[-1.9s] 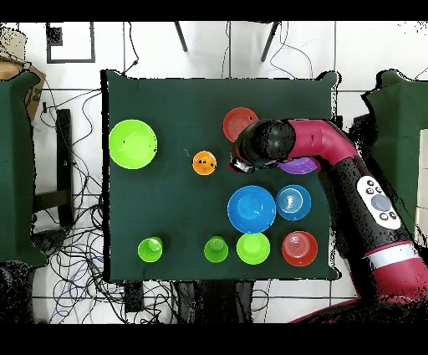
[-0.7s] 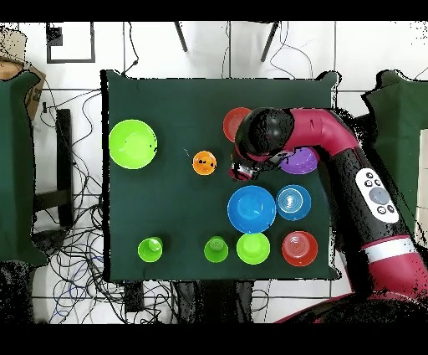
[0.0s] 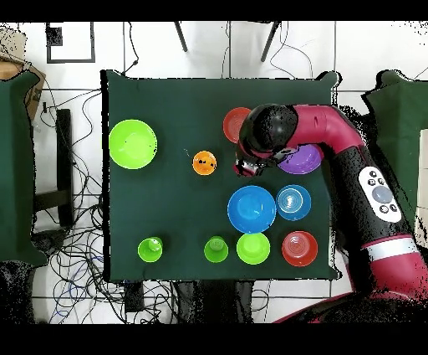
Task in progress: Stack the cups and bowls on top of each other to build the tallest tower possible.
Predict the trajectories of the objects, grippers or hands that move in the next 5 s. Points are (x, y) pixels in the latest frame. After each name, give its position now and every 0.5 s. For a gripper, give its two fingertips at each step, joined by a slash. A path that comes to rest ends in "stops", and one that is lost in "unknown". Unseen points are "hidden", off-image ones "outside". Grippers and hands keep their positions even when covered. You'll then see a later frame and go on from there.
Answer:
gripper: (243, 174)/(248, 162) (245, 176)/(250, 165) (247, 181)/(252, 170) (253, 186)/(257, 175) (257, 189)/(262, 178) (257, 189)/(262, 179) (256, 193)/(261, 183) (255, 196)/(259, 186) stops

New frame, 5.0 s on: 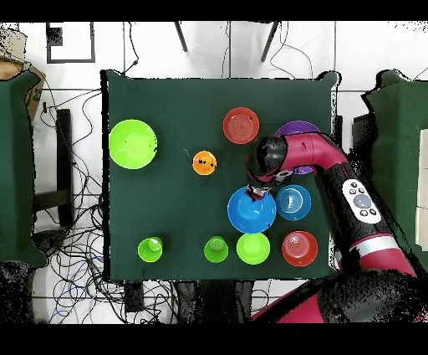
large blue bowl: (251, 210) (251, 210) (251, 210) (249, 210) (248, 210) (246, 206) (248, 200) (248, 192) (238, 189) (230, 178) (220, 170)
gripper: (254, 199)/(259, 189) (252, 199)/(256, 189) (251, 199)/(256, 189) (252, 193)/(252, 193) (252, 193)/(252, 193) (253, 192)/(253, 192) (260, 185)/(260, 185) (262, 177)/(262, 177) (252, 174)/(252, 174) (244, 165)/(244, 165) (234, 152)/(234, 152)

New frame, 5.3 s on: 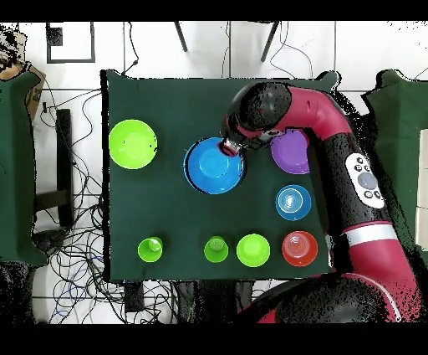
large blue bowl: (214, 165) (207, 160) (206, 154) (205, 147) (205, 147) (209, 151) (212, 154) (213, 155) (211, 155) (205, 155) (199, 158)
gripper: (227, 148)/(227, 148) (221, 142)/(221, 142) (220, 135)/(220, 135) (219, 128)/(219, 128) (221, 129)/(221, 129) (224, 134)/(224, 134) (227, 138)/(227, 138) (228, 139)/(228, 139) (228, 139)/(228, 139) (221, 139)/(221, 139) (216, 143)/(216, 143)

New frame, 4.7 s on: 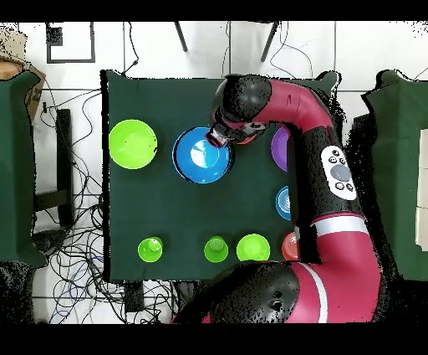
large blue bowl: (201, 155) (197, 159) (197, 164) (201, 167) (204, 166) (206, 165) (207, 165) (207, 166) (206, 166) (203, 167) (200, 167)
gripper: (218, 140)/(218, 140) (214, 146)/(214, 146) (214, 150)/(214, 150) (219, 154)/(219, 154) (222, 151)/(222, 151) (224, 150)/(224, 150) (225, 151)/(225, 151) (224, 153)/(224, 153) (224, 153)/(224, 153) (221, 153)/(221, 153) (218, 154)/(218, 154)

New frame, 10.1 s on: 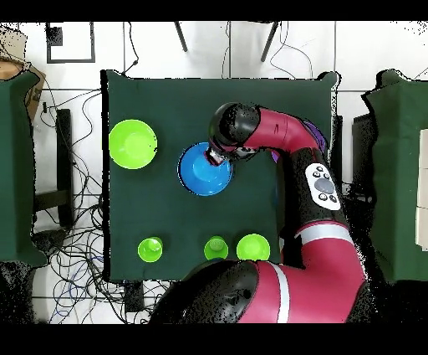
gripper: (215, 162)/(224, 153) (215, 162)/(224, 153) (215, 162)/(224, 154) (215, 158)/(224, 149) (216, 146)/(225, 136) (225, 132)/(235, 121) (235, 127)/(247, 116) (240, 119)/(252, 107) (249, 132)/(263, 120) (264, 153)/(280, 140) (269, 156)/(285, 143)

